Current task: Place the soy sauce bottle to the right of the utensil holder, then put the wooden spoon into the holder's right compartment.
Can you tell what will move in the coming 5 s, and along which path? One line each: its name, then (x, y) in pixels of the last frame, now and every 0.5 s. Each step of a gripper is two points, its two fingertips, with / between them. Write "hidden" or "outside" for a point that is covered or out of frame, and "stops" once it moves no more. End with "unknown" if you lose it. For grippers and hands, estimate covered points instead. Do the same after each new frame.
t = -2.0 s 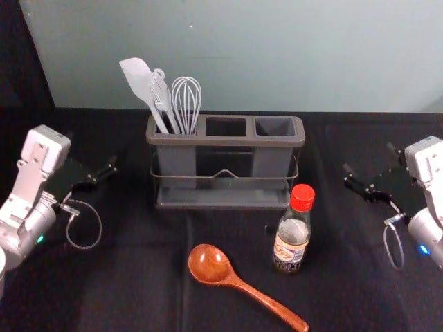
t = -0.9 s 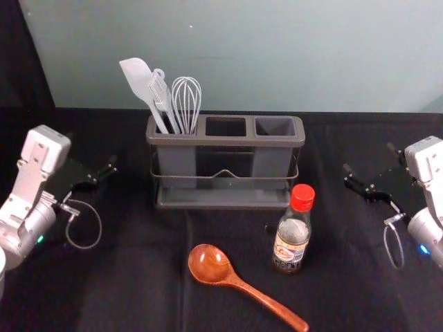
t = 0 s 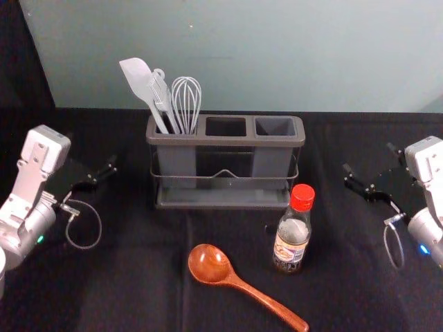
soy sauce bottle with red cap: (293, 232) (293, 232) (293, 232) (293, 232) (293, 232) (293, 232) (293, 232) (293, 232) (303, 226) (319, 216) (335, 206)
robot's right gripper: (346, 169)/(386, 149) (351, 165)/(392, 146) (356, 182)/(393, 163) (335, 224)/(363, 189) (307, 238)/(331, 199) (286, 222)/(313, 186) (277, 215)/(304, 179) (278, 212)/(302, 181) (285, 203)/(297, 188) (287, 202)/(298, 188) (320, 182)/(332, 168)

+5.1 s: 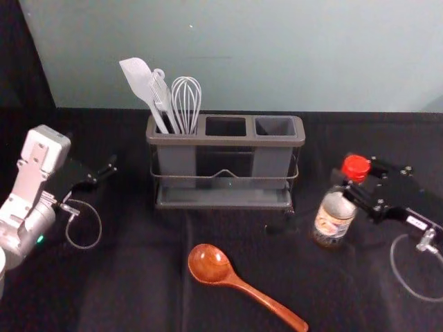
soy sauce bottle with red cap: (338, 204) (355, 182) (343, 167) (329, 161) (323, 163) stops
robot's right gripper: (332, 177)/(344, 164) (357, 152)/(370, 141) (340, 133)/(352, 123) (323, 133)/(335, 122) (318, 135)/(329, 125) (316, 138)/(328, 128) (316, 139)/(327, 129) (310, 144)/(333, 124) (307, 147)/(337, 122) (308, 147)/(338, 122) (324, 149)/(356, 124)

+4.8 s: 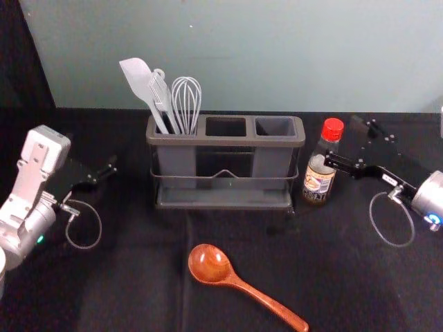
robot's right gripper: (319, 147)/(350, 123) (336, 153)/(369, 128) (333, 174)/(364, 141) (264, 233)/(289, 192) (229, 282)/(249, 240) (220, 299)/(237, 256) (214, 295)/(230, 252) (205, 290)/(222, 248) (198, 290)/(215, 249) (195, 289)/(212, 248) (195, 288)/(212, 247)

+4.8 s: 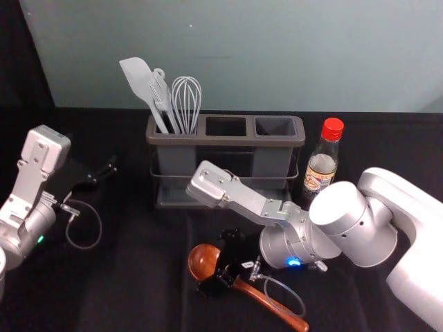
wooden spoon: (243, 285) (243, 285) (243, 285) (246, 268) (254, 225) (262, 182) (269, 141) (276, 116) (284, 92) (282, 71) (268, 58)
robot's right gripper: (195, 289)/(212, 247) (196, 286)/(211, 250) (196, 285)/(211, 250) (194, 280)/(209, 244) (196, 227)/(218, 189) (214, 169)/(242, 129) (220, 124)/(252, 83) (238, 86)/(274, 45) (250, 59)/(288, 19) (237, 50)/(273, 15) (226, 31)/outside

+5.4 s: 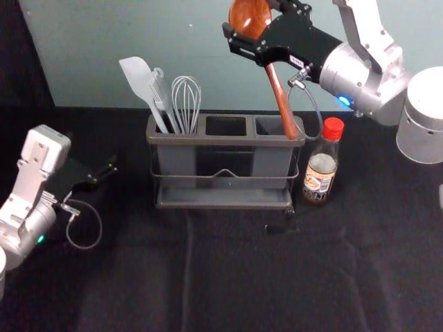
wooden spoon: (267, 57) (260, 54) (258, 55) (259, 60) (259, 70) (261, 83) (262, 90) (263, 99) (264, 108) (265, 113) (266, 119)
robot's right gripper: (227, 32)/(262, 2) (220, 30)/outside (220, 32)/(253, 3) (221, 35)/(254, 7) (222, 45)/(254, 17) (225, 58)/(257, 32) (228, 66)/(260, 40) (229, 76)/(261, 51) (231, 85)/(263, 60) (233, 90)/(264, 66) (234, 91)/(265, 67)

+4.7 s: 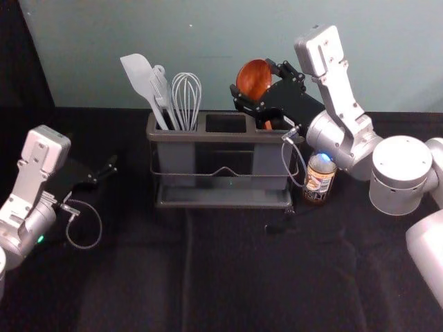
wooden spoon: (265, 115) (266, 123) (266, 127) stops
robot's right gripper: (234, 91)/(265, 67) (233, 92)/(266, 66) (231, 93)/(268, 65) (234, 85)/(272, 54) (253, 65)/(295, 33) (274, 105)/(317, 75) (292, 163)/(335, 134) (300, 188)/(345, 158) (302, 195)/(347, 166) stops

